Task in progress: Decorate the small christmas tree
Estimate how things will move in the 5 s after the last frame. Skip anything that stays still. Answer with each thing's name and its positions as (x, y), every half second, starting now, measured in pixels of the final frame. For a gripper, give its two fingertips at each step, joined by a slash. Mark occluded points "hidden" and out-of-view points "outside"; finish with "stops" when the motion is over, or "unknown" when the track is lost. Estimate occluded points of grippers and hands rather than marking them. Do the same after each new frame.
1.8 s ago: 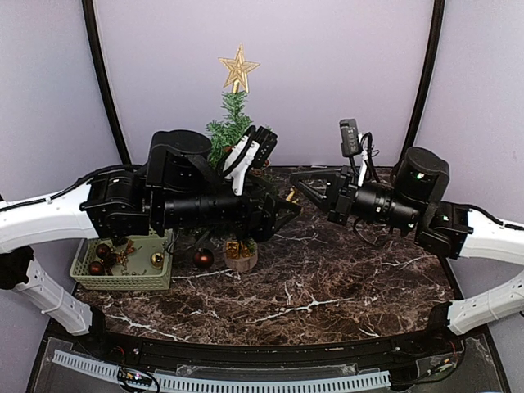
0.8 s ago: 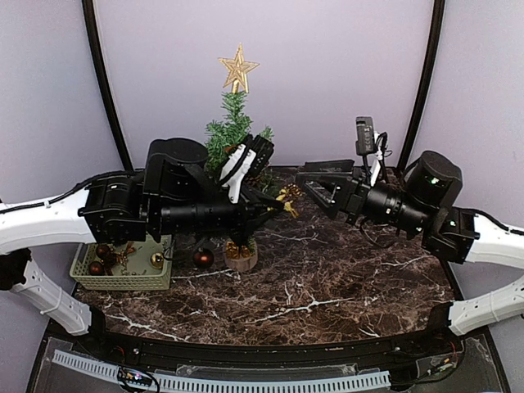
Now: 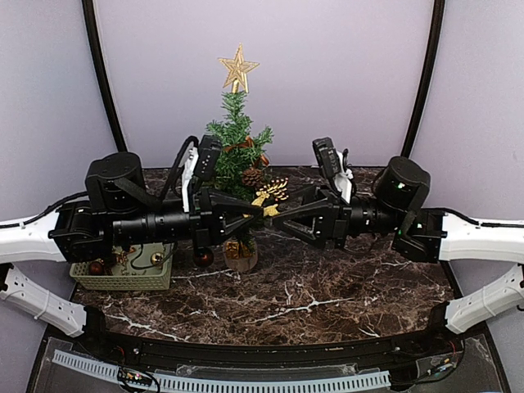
gold reindeer ornament: (269, 202) (271, 205) (269, 211) (272, 218) (273, 223) (277, 217) (277, 224) (276, 231) (276, 233) (275, 235) (273, 241)
robot's left gripper: (261, 210)/(262, 211) (261, 210)/(262, 212) (261, 218)/(262, 219) (263, 224)/(264, 226) (266, 227)/(266, 228) (251, 211)/(257, 225) (252, 212)/(255, 221) (257, 217)/(259, 226) (260, 217)/(260, 219) (259, 218)/(259, 218) (260, 228)/(260, 228)
robot's right gripper: (273, 221)/(268, 207) (267, 201)/(265, 196) (263, 207)/(261, 197) (263, 209)/(262, 204) (264, 206)/(264, 204) (270, 198)/(270, 197) (268, 210)/(268, 209) (267, 213)/(267, 212) (266, 216)/(266, 215) (273, 218)/(271, 211) (274, 220)/(273, 218)

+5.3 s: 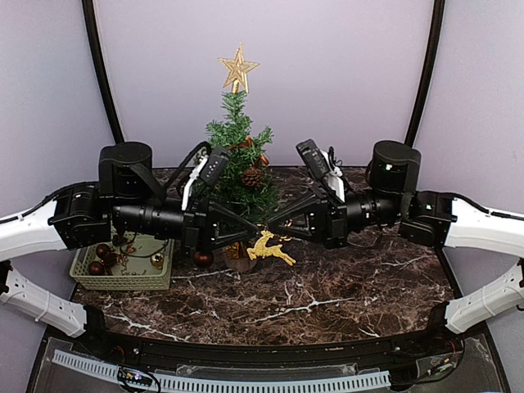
gold reindeer ornament: (273, 245) (268, 250) (262, 248) (262, 250) (267, 255) (268, 256) (267, 257) (266, 257) (266, 257) (286, 238) (287, 212)
robot's left gripper: (255, 230)/(255, 231) (254, 237)/(254, 238) (253, 239)/(253, 240) (252, 237)/(253, 238) (250, 237)/(250, 238) (248, 235)/(248, 236) (246, 238)/(246, 238) (244, 242)/(244, 243) (244, 245)/(244, 245) (224, 220)/(229, 233) (190, 185)/(204, 190)
robot's right gripper: (269, 226)/(269, 225) (265, 241)/(265, 236) (275, 253)/(272, 236) (261, 251)/(254, 238) (259, 246)/(256, 242) (259, 245)/(257, 243) (255, 245)/(255, 245) (254, 246)/(253, 246) (254, 247)/(253, 247) (275, 228)/(274, 228) (280, 205)/(280, 205)

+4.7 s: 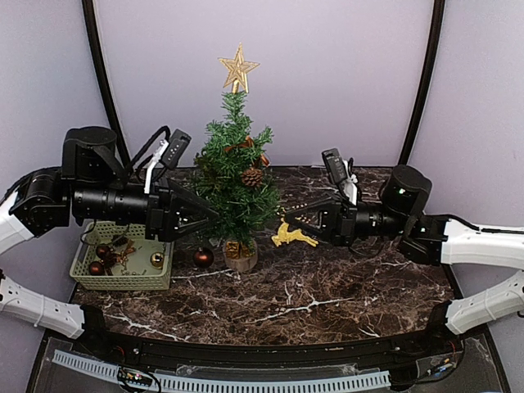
gold reindeer ornament: (293, 230) (283, 204) (271, 207) (260, 223) (252, 223) (251, 219) (252, 215) (252, 216) (252, 217) (254, 214) (258, 212)
robot's left gripper: (209, 205)/(217, 217) (188, 175)/(202, 178) (201, 173)/(213, 175) (192, 196)/(203, 197) (195, 200)/(208, 201) (200, 202)/(212, 204) (202, 201)/(210, 202) (205, 201)/(210, 201) (206, 200)/(211, 200) (206, 200)/(212, 201) (201, 197)/(208, 198)
robot's right gripper: (286, 218)/(286, 217) (276, 188)/(276, 187) (261, 207)/(261, 207) (253, 209)/(253, 209) (246, 210)/(246, 210) (246, 205)/(246, 205) (247, 202)/(247, 202) (247, 203)/(247, 203) (248, 203)/(249, 203) (249, 201)/(249, 201) (253, 197)/(258, 199)

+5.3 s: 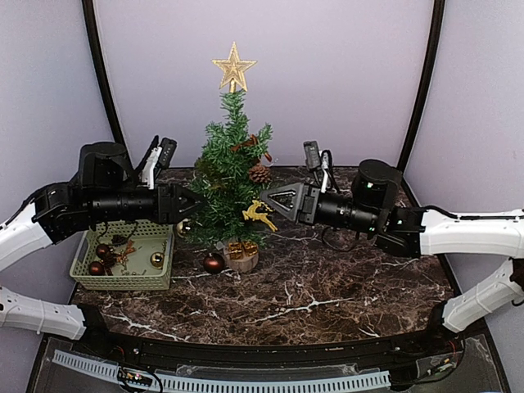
gold reindeer ornament: (260, 213) (256, 212) (256, 212) (256, 212) (256, 212) (256, 212) (256, 212) (256, 212) (256, 212) (258, 205) (260, 192)
small christmas tree with gold star: (233, 180) (234, 180) (234, 180) (234, 180) (234, 180) (234, 180) (234, 180) (234, 180) (234, 180) (229, 179) (222, 177)
dark red bauble: (214, 263) (213, 261) (214, 263) (212, 261) (211, 261) (214, 263) (213, 262) (212, 262) (212, 262) (218, 262) (232, 257)
robot's left gripper: (194, 199)/(206, 200) (182, 195)/(200, 199) (171, 193)/(192, 196) (153, 223)/(169, 222) (175, 263)/(185, 263) (188, 262)/(197, 261) (191, 261)/(200, 260) (190, 266)/(200, 264) (181, 256)/(190, 254) (179, 260)/(189, 258) (177, 261)/(188, 259)
robot's right gripper: (261, 195)/(268, 197) (275, 190)/(288, 188) (300, 189)/(319, 188) (304, 237)/(319, 236) (272, 257)/(282, 258) (250, 250)/(255, 252) (262, 257)/(268, 260) (270, 259)/(274, 262) (260, 260)/(263, 262) (254, 257)/(256, 259) (250, 247)/(253, 248)

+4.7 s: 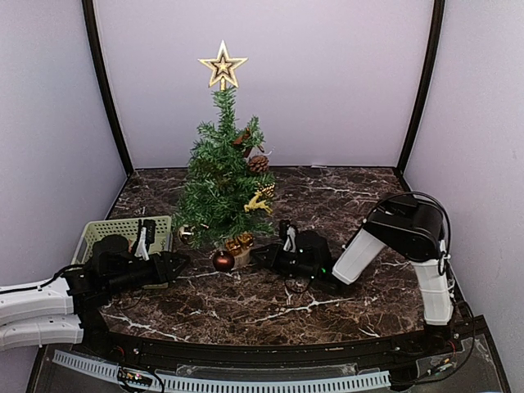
gold reindeer ornament: (260, 200) (260, 184) stops
dark red bauble: (223, 261) (240, 254) (240, 254) (244, 254) (246, 255) (240, 254) (234, 255) (233, 257) (230, 257) stops
robot's left gripper: (178, 260)/(189, 258) (178, 260)/(188, 258) (182, 256)/(194, 262) (191, 250)/(203, 258) (183, 242)/(195, 250) (182, 244)/(194, 251) (183, 246)/(195, 253) (183, 249)/(195, 256) (183, 252)/(195, 259) stops
robot's right gripper: (253, 252)/(255, 254) (248, 244)/(250, 245) (255, 241)/(263, 246) (269, 240)/(278, 247) (239, 250)/(245, 255) (230, 251)/(234, 256) (225, 248)/(228, 253) (223, 246)/(226, 251) (220, 243)/(223, 247) stops

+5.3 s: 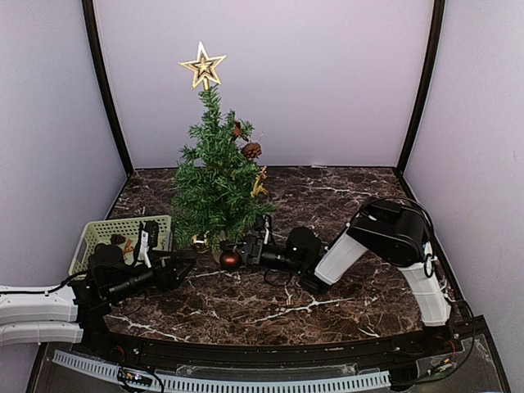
dark red bauble: (230, 260) (238, 258) (243, 253) (242, 254) (244, 252) (243, 253) (239, 255) (234, 254) (229, 253) (227, 252) (226, 249)
robot's left gripper: (182, 254)/(195, 260) (181, 254)/(193, 260) (178, 255)/(191, 261) (176, 255)/(190, 261) (174, 253)/(190, 260) stops
robot's right gripper: (221, 245)/(224, 249) (234, 256)/(242, 254) (258, 268)/(270, 262) (251, 266)/(267, 253) (236, 264)/(248, 253) (234, 261)/(243, 252) (230, 252)/(238, 244) (227, 252)/(236, 242) (220, 253)/(228, 241) (217, 256)/(225, 243) (215, 251)/(222, 239)

